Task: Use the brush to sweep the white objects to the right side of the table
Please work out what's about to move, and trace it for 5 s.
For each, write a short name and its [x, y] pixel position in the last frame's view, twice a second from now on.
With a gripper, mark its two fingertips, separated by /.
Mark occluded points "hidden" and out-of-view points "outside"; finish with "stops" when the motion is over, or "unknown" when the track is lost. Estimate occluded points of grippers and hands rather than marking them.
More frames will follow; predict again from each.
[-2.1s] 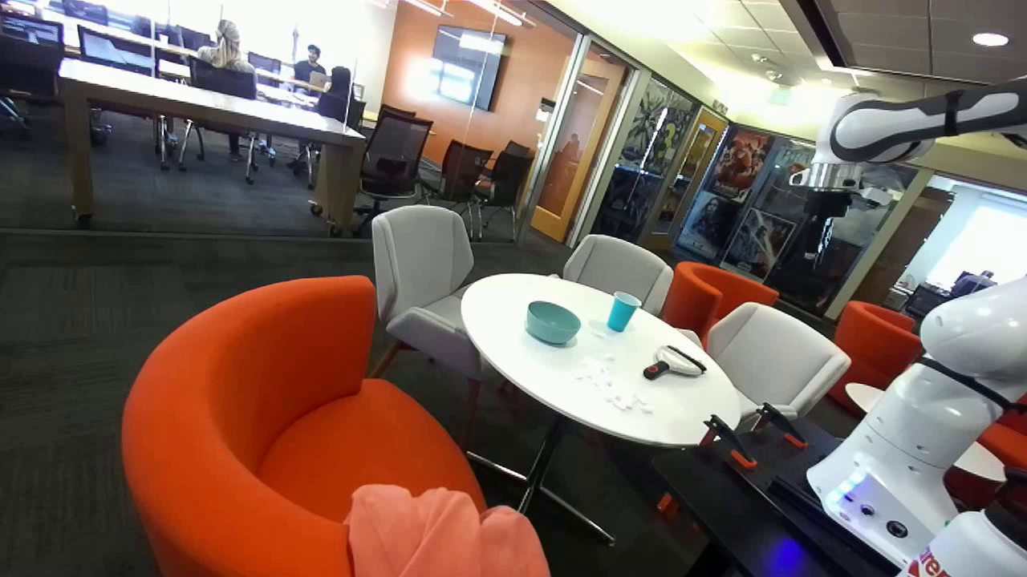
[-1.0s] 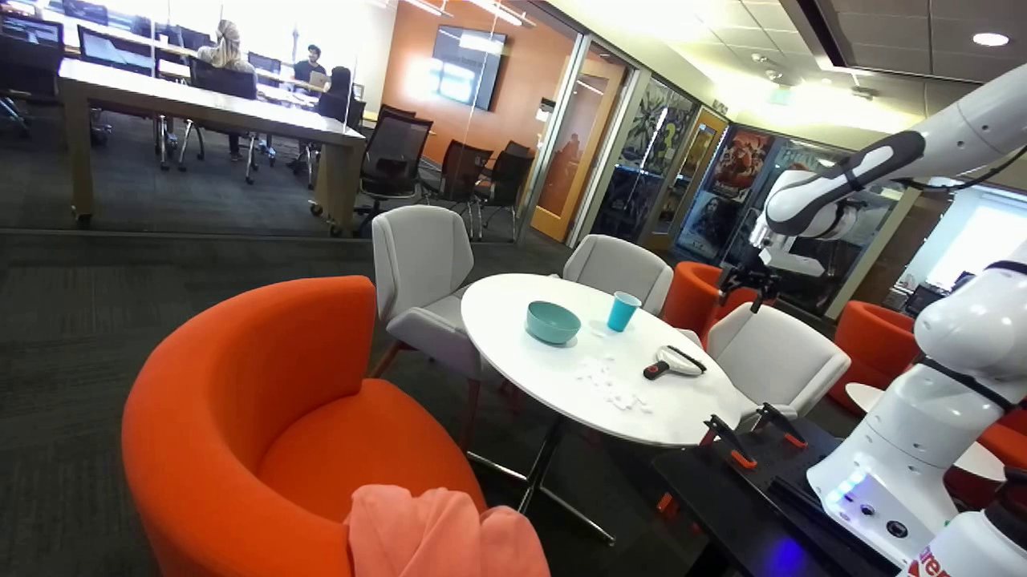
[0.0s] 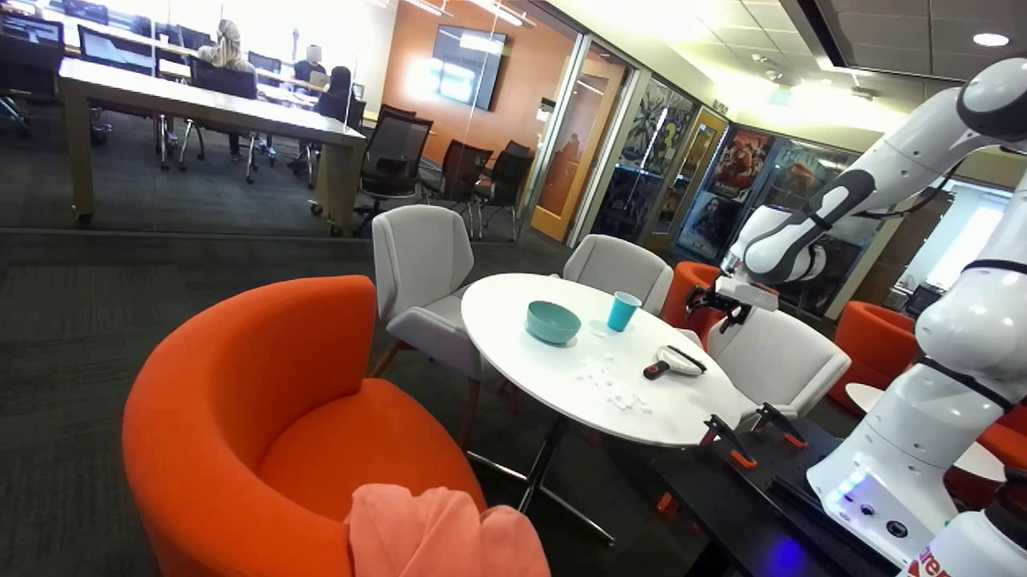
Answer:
gripper: [720, 330]/[689, 319] [707, 348]/[677, 335] [703, 356]/[672, 343] [697, 358]/[668, 343] [684, 362]/[657, 347] [679, 365]/[652, 351] [676, 368]/[649, 355] [676, 373]/[652, 361] [666, 368]/[655, 363] [678, 368]/[666, 364] [704, 351]/[691, 347]

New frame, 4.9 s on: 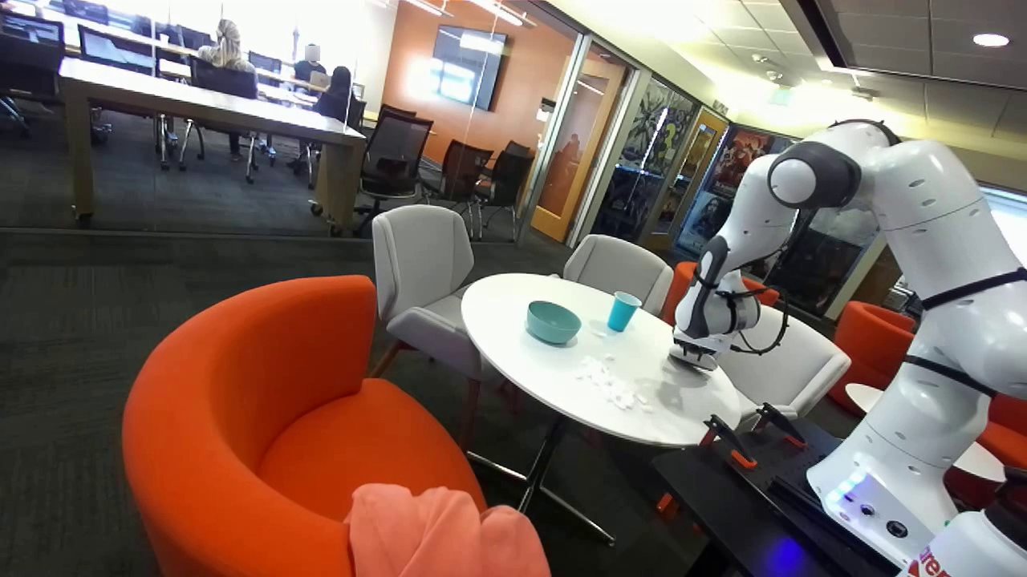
white hand brush with black bristles: [693, 357] [689, 339] [681, 323] [672, 313] [666, 306] [661, 307] [656, 312] [647, 321] [636, 335] [633, 339] [631, 353]
gripper: [699, 356]/[687, 352] [709, 337]/[696, 335] [713, 324]/[703, 324] [705, 311]/[697, 312] [697, 304]/[691, 305] [697, 303]/[697, 306] [689, 305]/[693, 310] [681, 305]/[687, 311] [668, 317]/[677, 326] [667, 317]/[675, 327] [664, 326]/[674, 336]

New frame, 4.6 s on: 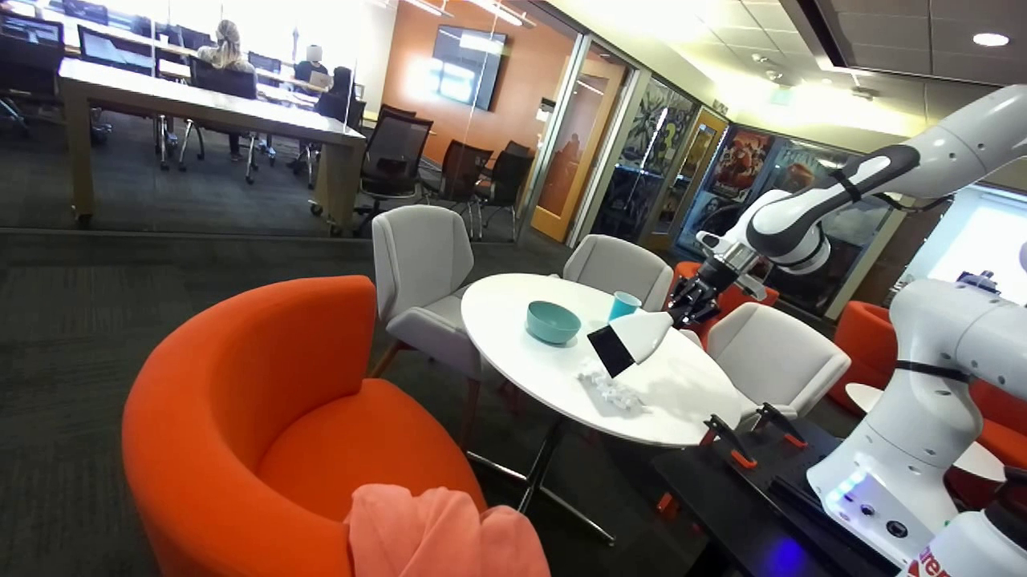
white hand brush with black bristles: [632, 340] [631, 356] [632, 362] [632, 365] [618, 369] [607, 373] [624, 376] [644, 378] [671, 373] [672, 364] [651, 340]
pile of small white pieces: [613, 388] [613, 388] [613, 388] [613, 388] [613, 388] [613, 388] [624, 389] [635, 391] [652, 391] stops
gripper: [666, 318]/[675, 328] [663, 328]/[674, 338] [661, 333]/[672, 343] [661, 337]/[672, 347] [645, 340]/[655, 350] [633, 345]/[642, 354] [647, 348]/[656, 357] [670, 351]/[679, 360] [697, 348]/[707, 357] [702, 339]/[710, 348] [680, 318]/[688, 326]

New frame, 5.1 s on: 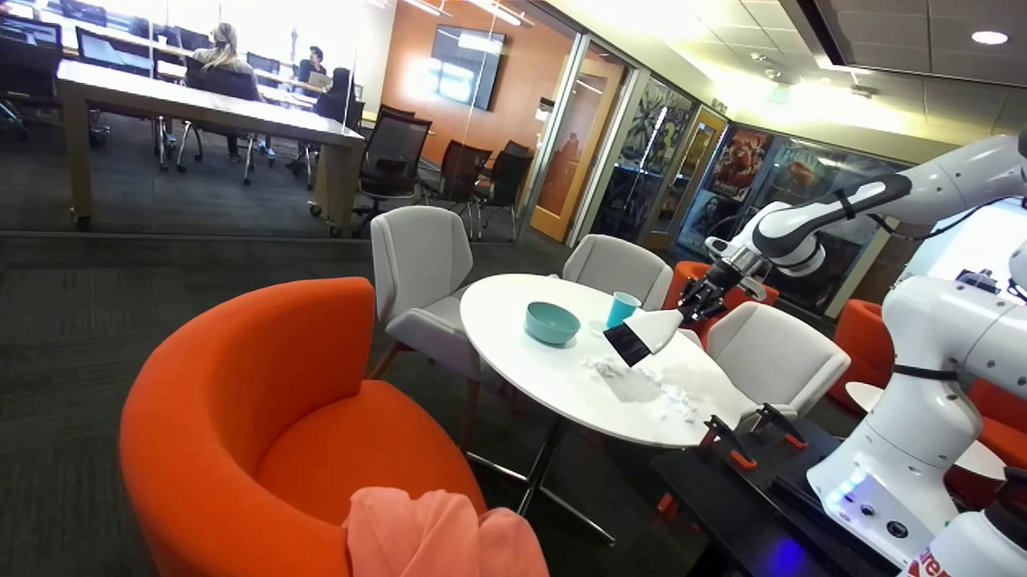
white hand brush with black bristles: [645, 333] [622, 338] [611, 349] [614, 349] [627, 354] [655, 363] [689, 366] [678, 346] [648, 332] [620, 349] [613, 363]
pile of small white pieces: [655, 393] [655, 393] [655, 393] [656, 393] [662, 393] [671, 395] [682, 397] stops
gripper: [676, 315]/[684, 323] [652, 319]/[660, 328] [639, 327]/[646, 336] [641, 328]/[646, 337] [651, 335]/[657, 344] [685, 345]/[692, 353] [718, 343]/[725, 351] [707, 327]/[712, 336] [679, 316]/[685, 324] [647, 330]/[654, 340] [634, 348]/[641, 359]

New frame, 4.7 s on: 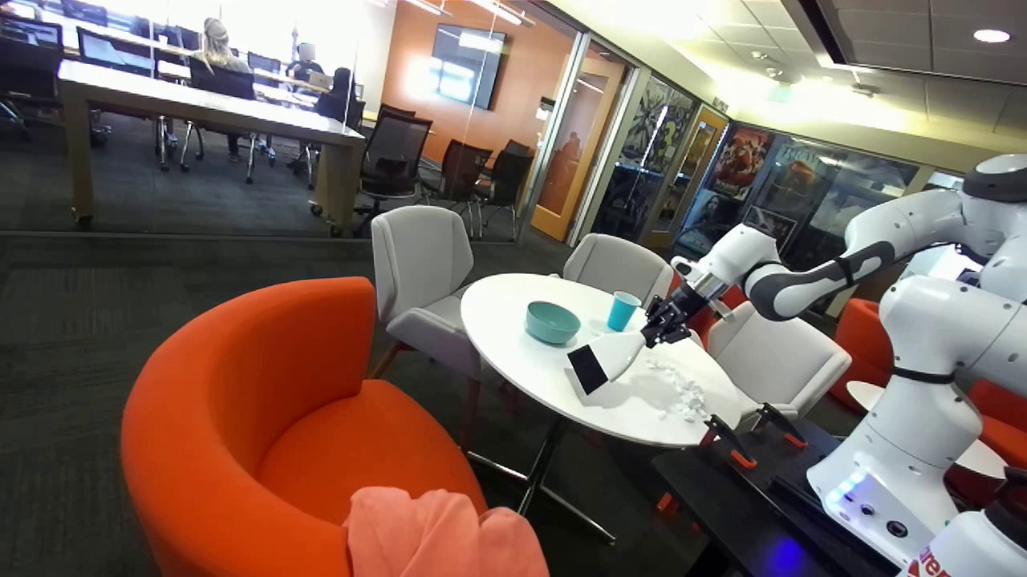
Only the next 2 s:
white hand brush with black bristles: [611, 356] [614, 366] [617, 377] stops
gripper: [640, 336]/[647, 346] [634, 354]/[641, 364] [643, 370]/[649, 378] [656, 359]/[670, 377] [679, 341]/[700, 359]

